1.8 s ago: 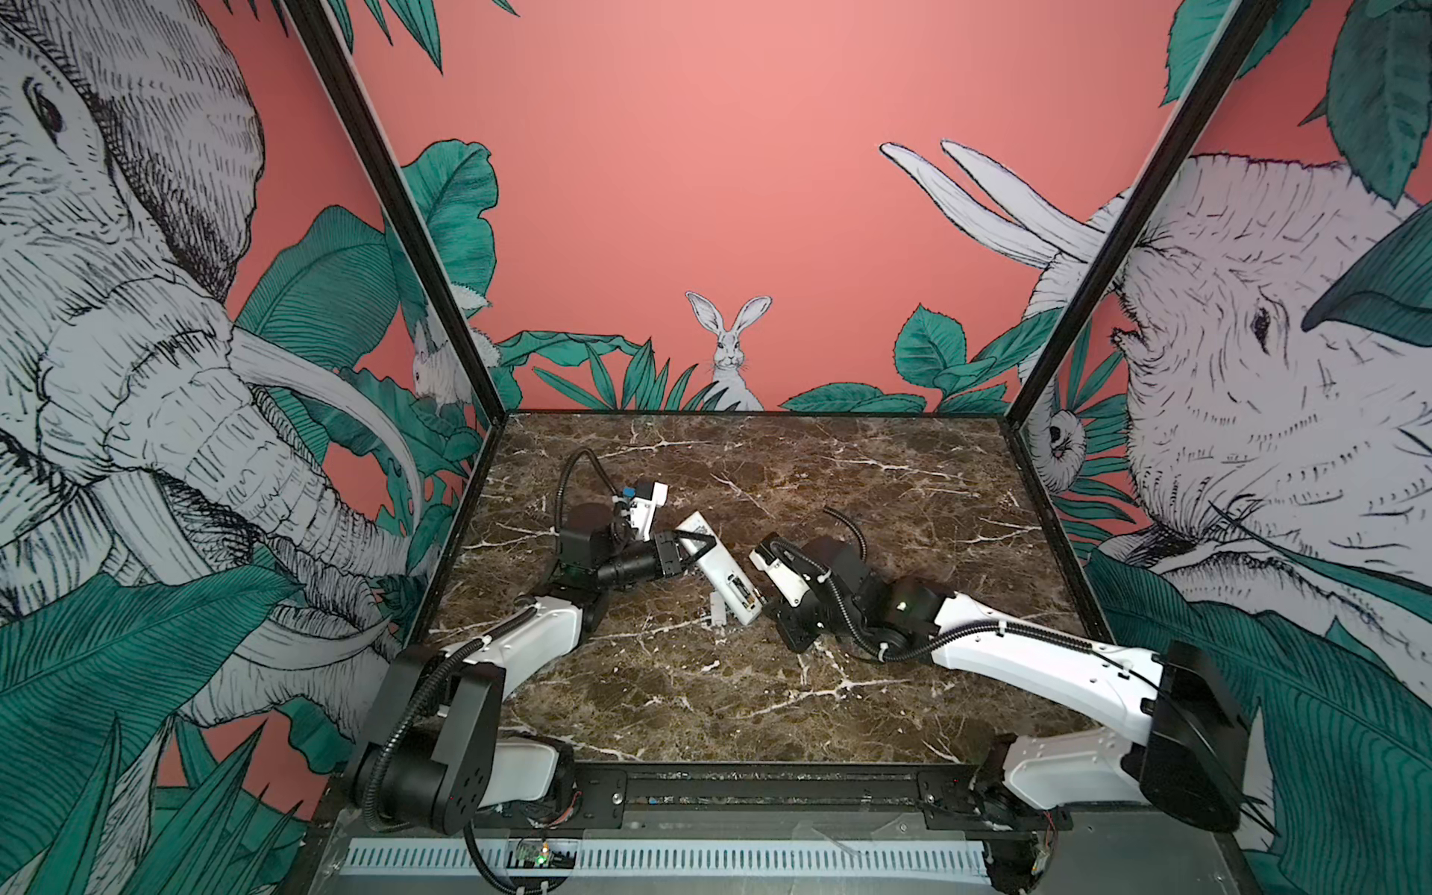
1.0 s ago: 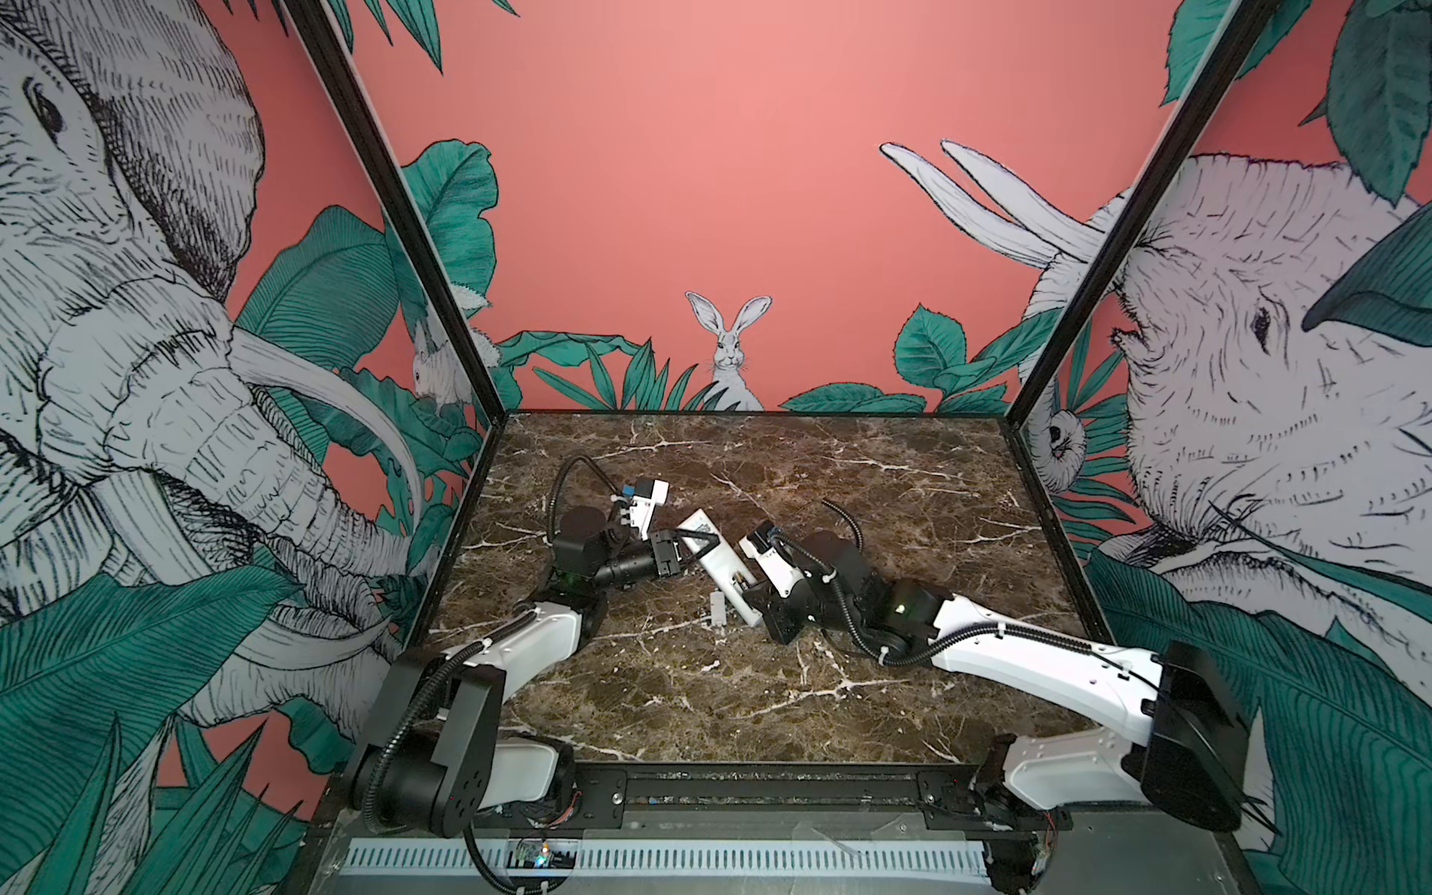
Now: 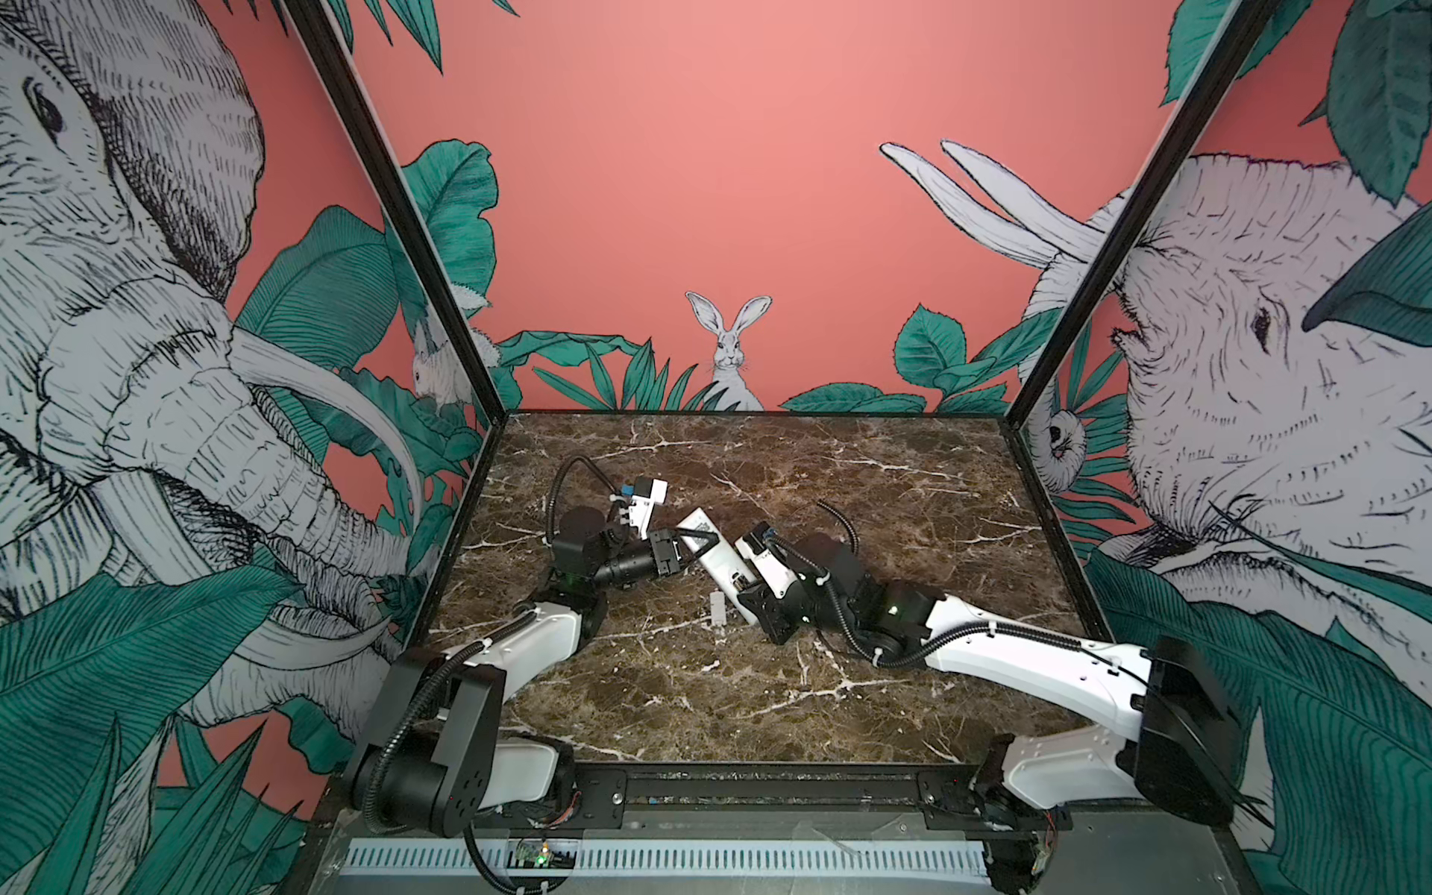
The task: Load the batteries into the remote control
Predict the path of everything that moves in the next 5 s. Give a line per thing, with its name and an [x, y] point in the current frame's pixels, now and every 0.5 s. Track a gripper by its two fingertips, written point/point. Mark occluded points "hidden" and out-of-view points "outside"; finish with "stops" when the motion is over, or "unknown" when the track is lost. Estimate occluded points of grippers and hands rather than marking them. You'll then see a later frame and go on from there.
white remote control: [723, 566] [723, 566] [728, 579] [744, 600] [744, 606] [746, 612] [735, 602] [717, 588] [700, 586] stops
left gripper: [718, 535]/[712, 544] [718, 535]/[712, 544] [723, 548]/[716, 557] [749, 569]/[738, 576] [754, 576]/[738, 580] [763, 583]/[745, 583] [751, 576]/[733, 576] [732, 564]/[716, 567] [714, 559]/[700, 566] stops
right gripper: [736, 582]/[738, 591] [736, 582]/[738, 591] [766, 599]/[769, 608] [782, 627]/[786, 636] [776, 648]/[783, 656] [763, 651]/[770, 660] [766, 668]/[773, 675] [767, 678]/[774, 685] [758, 677]/[765, 684] stops

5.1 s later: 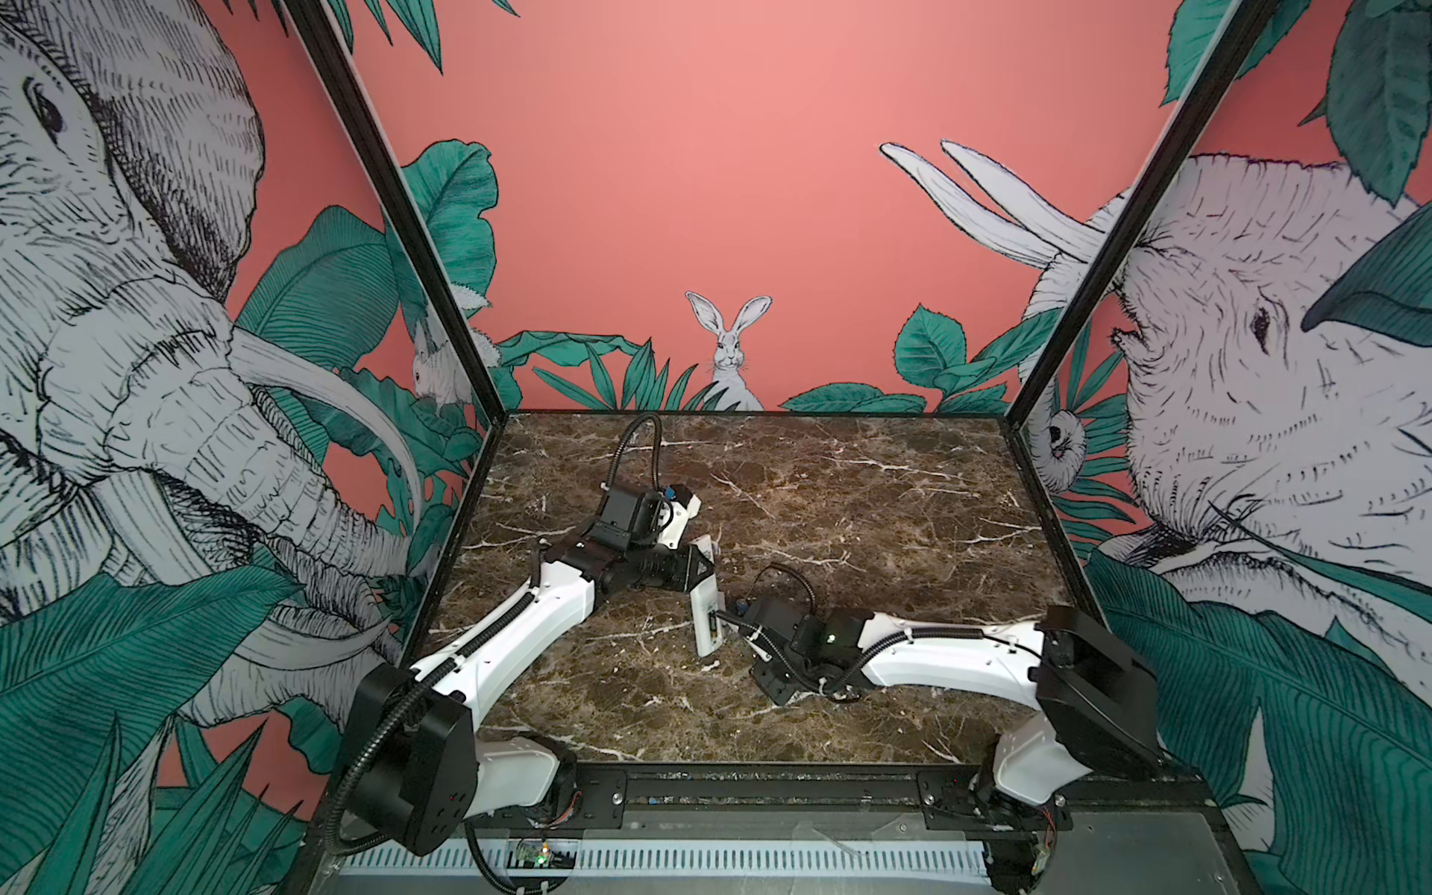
white remote control: [705, 595] [716, 576] [718, 567] [718, 561] [718, 558] [720, 557] [720, 559] [720, 559] [718, 559] [716, 562] [694, 582]
left gripper: [716, 566]/[703, 575] [716, 544]/[709, 553] [716, 531]/[709, 542] [714, 527]/[708, 537] [712, 524]/[706, 533] [713, 524]/[707, 533] [714, 524]/[707, 533] [714, 525]/[707, 534] [712, 526]/[705, 535] [709, 528]/[703, 537] [691, 550]/[680, 559]
right gripper: [752, 671]/[759, 680] [754, 616]/[758, 625] [737, 584]/[740, 593] [730, 575]/[732, 584] [727, 571]/[729, 580] [749, 572]/[751, 583] [738, 565]/[740, 574] [725, 569]/[727, 578] [725, 568]/[727, 577] [723, 568]/[725, 577] [770, 606]/[772, 613]

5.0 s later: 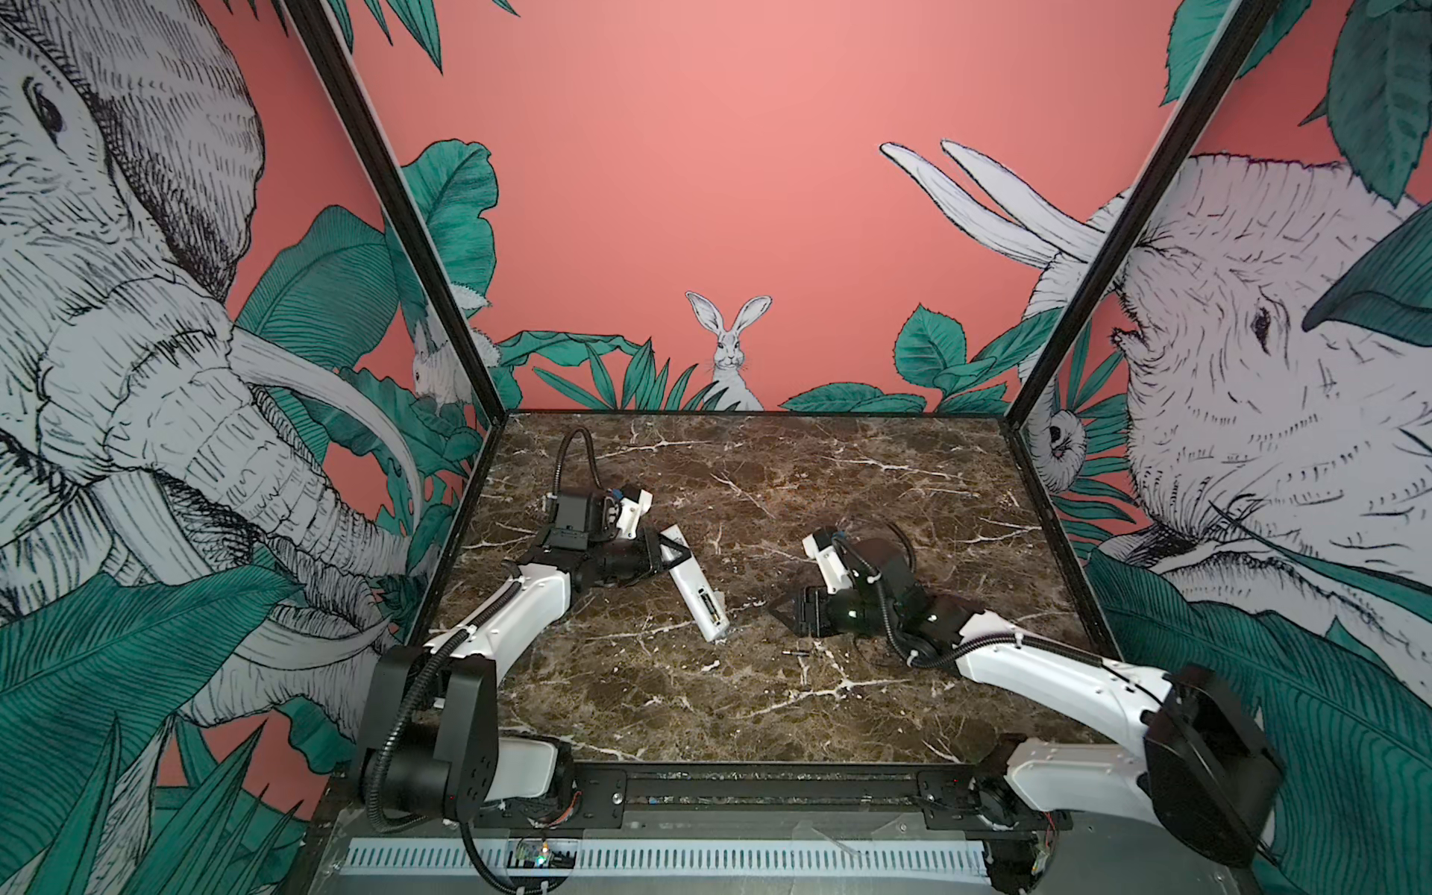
right gripper: [770, 606]/[772, 613] [788, 644]/[794, 650] [790, 653]/[799, 660] [789, 656]/[799, 663] [785, 658]/[797, 665] [782, 648]/[793, 655] [788, 662]/[799, 669] [775, 642]/[782, 649] [746, 593]/[749, 602] [715, 574]/[720, 583] [712, 571]/[716, 580]

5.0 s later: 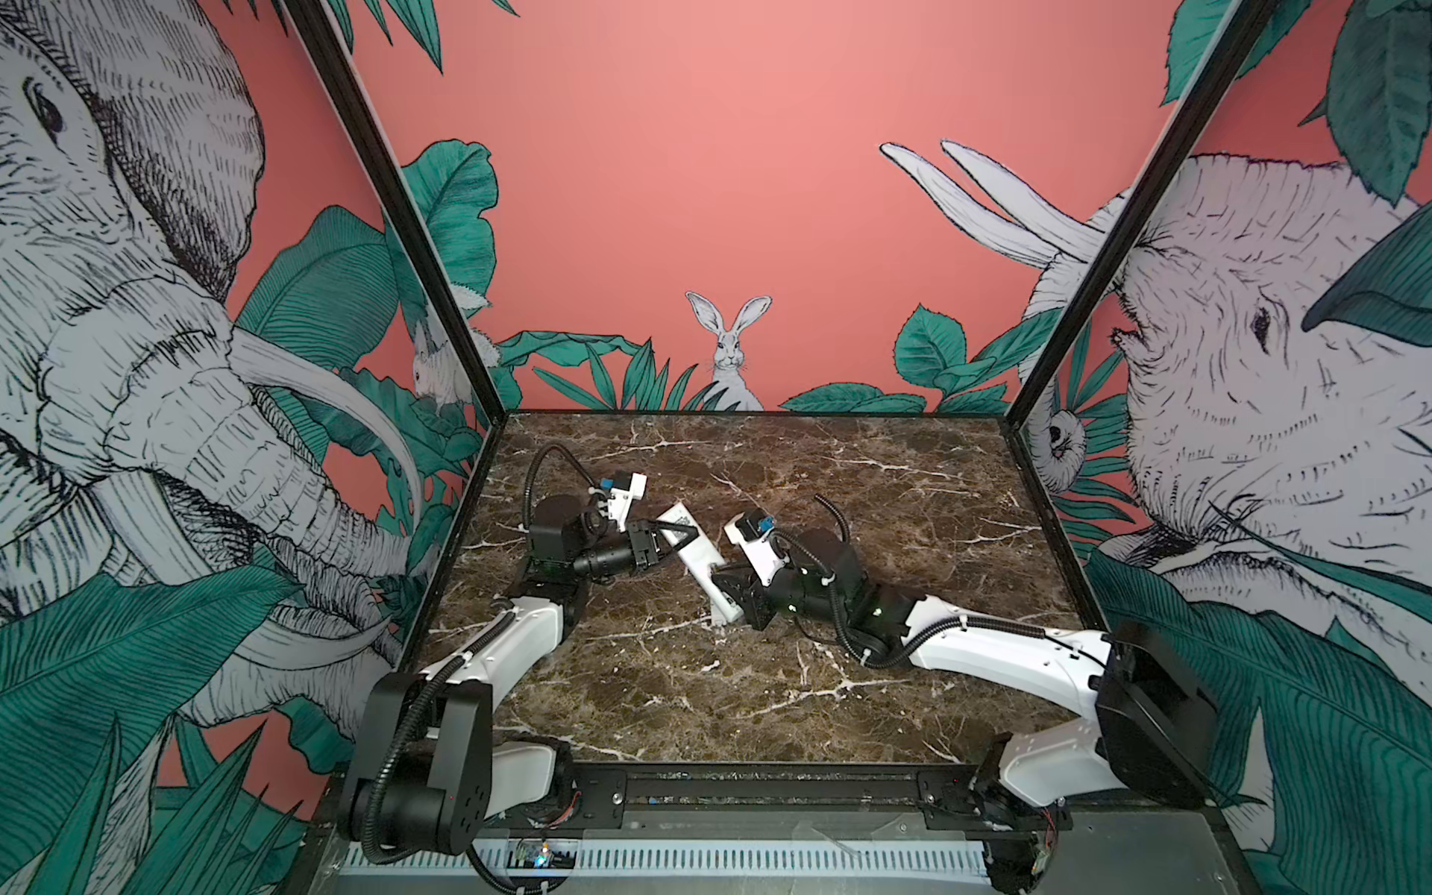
white remote control: [703, 562] [703, 562] [707, 564] [716, 590] [725, 621] [723, 615] [710, 617] [691, 622] [697, 618] [709, 611] [723, 612]
left gripper: [698, 528]/[691, 537] [698, 526]/[691, 535] [698, 530]/[691, 539] [718, 558]/[708, 566] [736, 589]/[718, 591] [734, 580]/[716, 580] [719, 582]/[701, 583] [697, 588]/[679, 590] [704, 582]/[686, 587] [715, 575]/[699, 582] [730, 578]/[718, 586]
right gripper: [712, 571]/[716, 580] [714, 582]/[718, 591] [734, 571]/[738, 580] [773, 605]/[778, 614] [783, 643]/[790, 652] [771, 646]/[777, 655] [758, 645]/[764, 654] [756, 634]/[761, 643] [777, 635]/[782, 644] stops

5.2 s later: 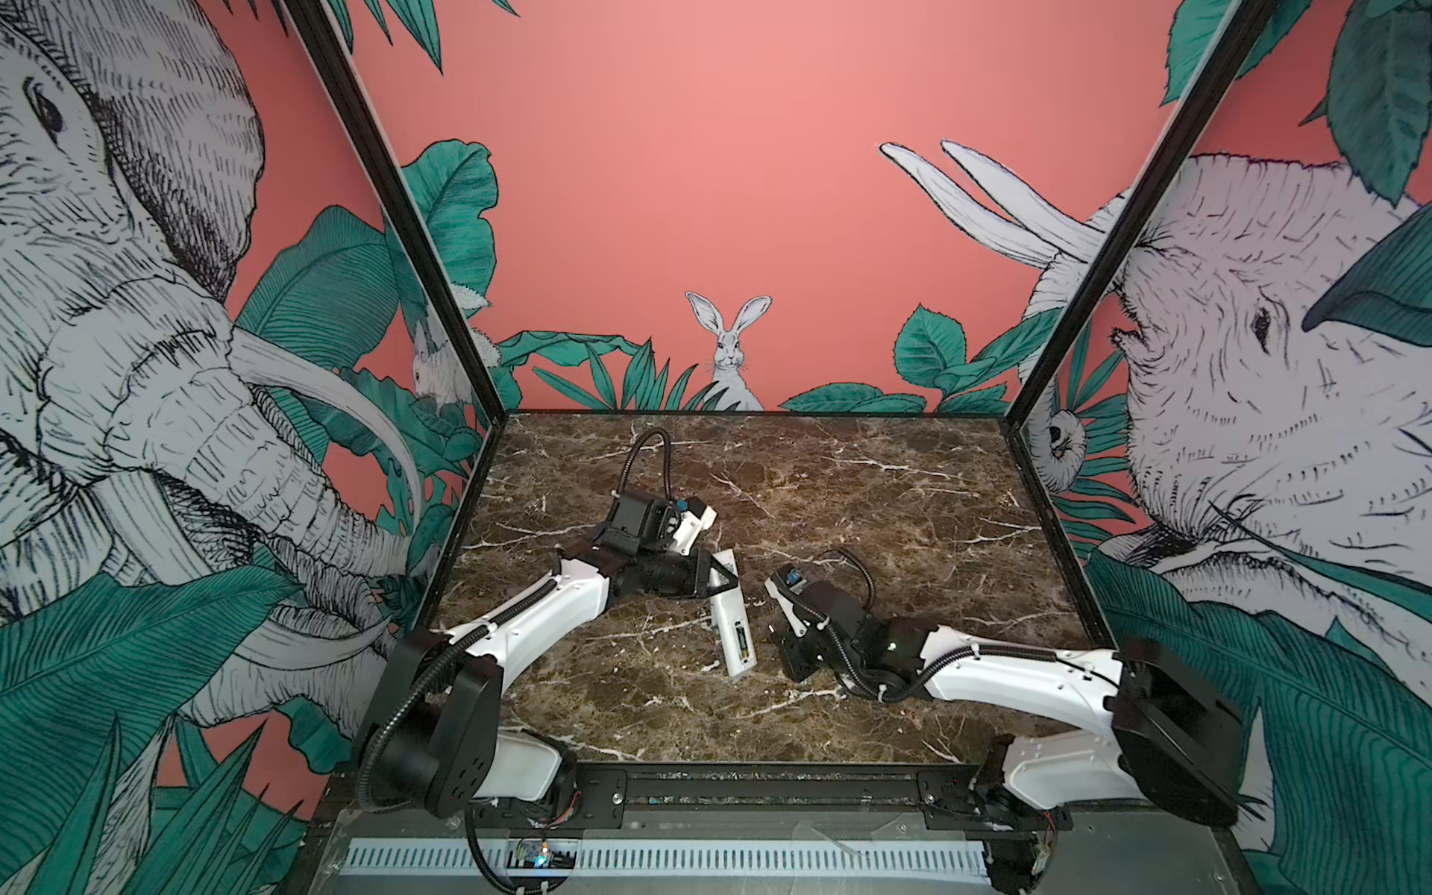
white remote control: [729, 613] [729, 595] [728, 577] [727, 565] [726, 563] [724, 560] [723, 555] stops
left gripper: [736, 580]/[725, 588] [732, 561]/[722, 570] [727, 543]/[720, 552] [724, 531]/[718, 540] [723, 528]/[717, 537] [722, 524]/[715, 534] [719, 520]/[712, 531] [719, 521]/[713, 532] [715, 521]/[708, 530] stops
right gripper: [770, 629]/[774, 638] [755, 610]/[759, 619] [740, 591]/[743, 600] [733, 579]/[736, 588] [738, 577]/[740, 586] [739, 573]/[742, 582] [734, 561]/[737, 570] stops

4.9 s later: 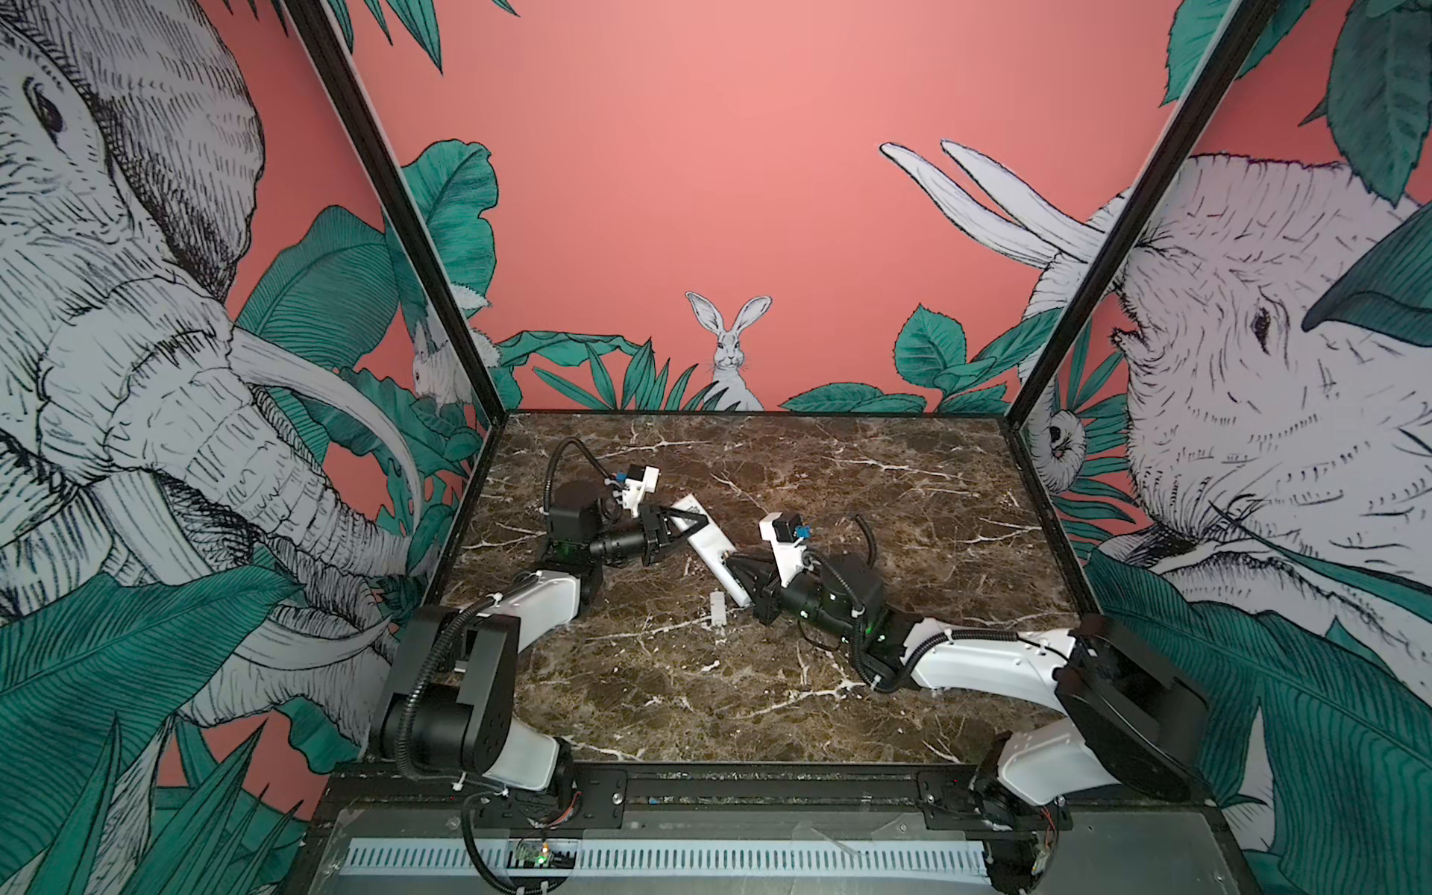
right gripper: [725, 557]/[727, 566] [725, 557]/[727, 566] [725, 552]/[729, 563] [750, 538]/[753, 555] [731, 550]/[736, 562] [722, 550]/[729, 563] [720, 552]/[728, 566] [720, 556]/[729, 572] [721, 562]/[731, 578] [723, 568]/[734, 586] [716, 575]/[727, 591]

